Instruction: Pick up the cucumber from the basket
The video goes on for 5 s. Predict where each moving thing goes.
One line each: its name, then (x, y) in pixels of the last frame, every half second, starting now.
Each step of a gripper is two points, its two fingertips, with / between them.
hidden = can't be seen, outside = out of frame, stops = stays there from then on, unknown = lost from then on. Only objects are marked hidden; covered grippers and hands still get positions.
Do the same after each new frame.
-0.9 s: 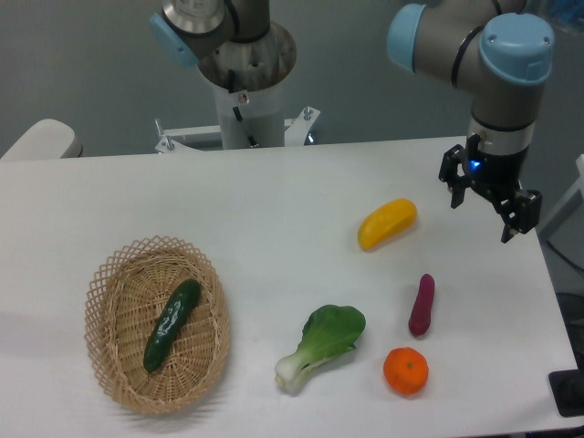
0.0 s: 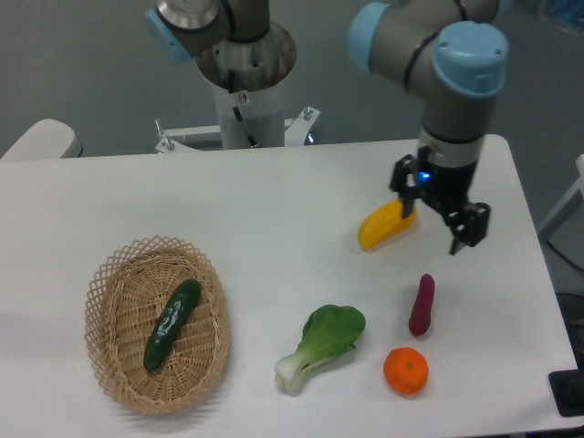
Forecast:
dark green cucumber: (172, 325) (172, 325) (172, 325) (172, 325) (172, 325) (172, 325) (173, 326) (179, 332) (221, 329) (307, 311) (379, 289)
gripper: (454, 253)/(411, 218) (357, 253)/(305, 231) (262, 268)/(208, 255) (201, 299)/(152, 282) (194, 322)/(148, 304) (195, 324)/(152, 307) (182, 323)/(165, 316) (180, 329)/(169, 325) (209, 327)/(200, 323) (316, 302)/(307, 297) (416, 276)/(407, 271)

